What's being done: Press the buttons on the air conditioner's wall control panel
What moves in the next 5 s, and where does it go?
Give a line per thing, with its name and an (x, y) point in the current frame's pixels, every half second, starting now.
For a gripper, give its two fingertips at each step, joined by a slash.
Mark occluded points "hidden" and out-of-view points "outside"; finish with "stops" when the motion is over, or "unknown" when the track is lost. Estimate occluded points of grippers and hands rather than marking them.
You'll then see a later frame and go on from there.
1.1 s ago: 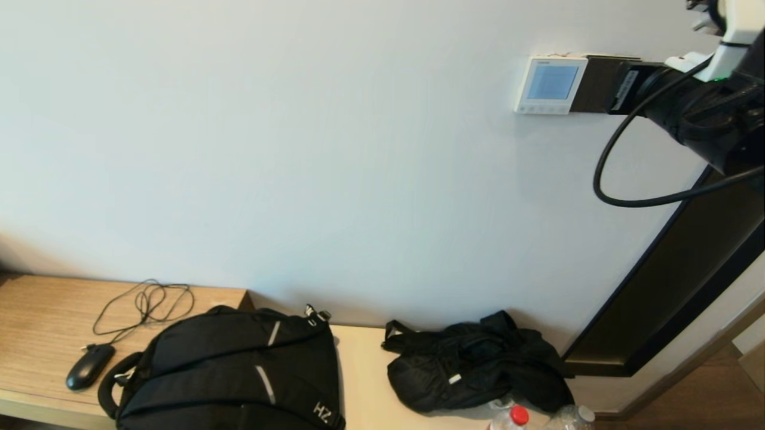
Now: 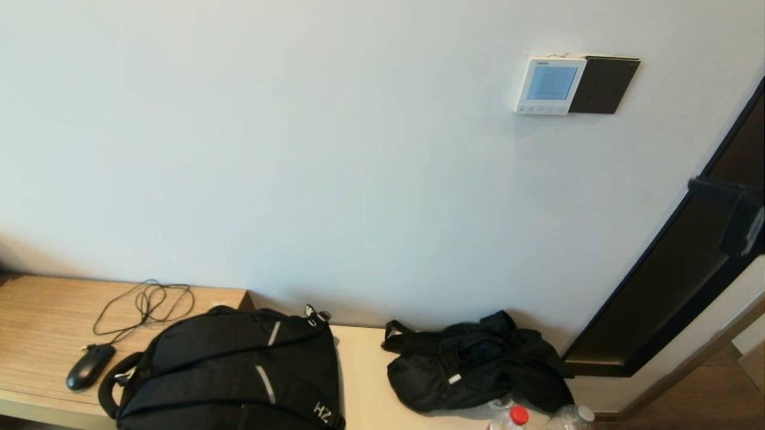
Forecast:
robot's right gripper: (693, 174)/(696, 174) (734, 347)/(736, 346) outside outside outside outside outside outside stops

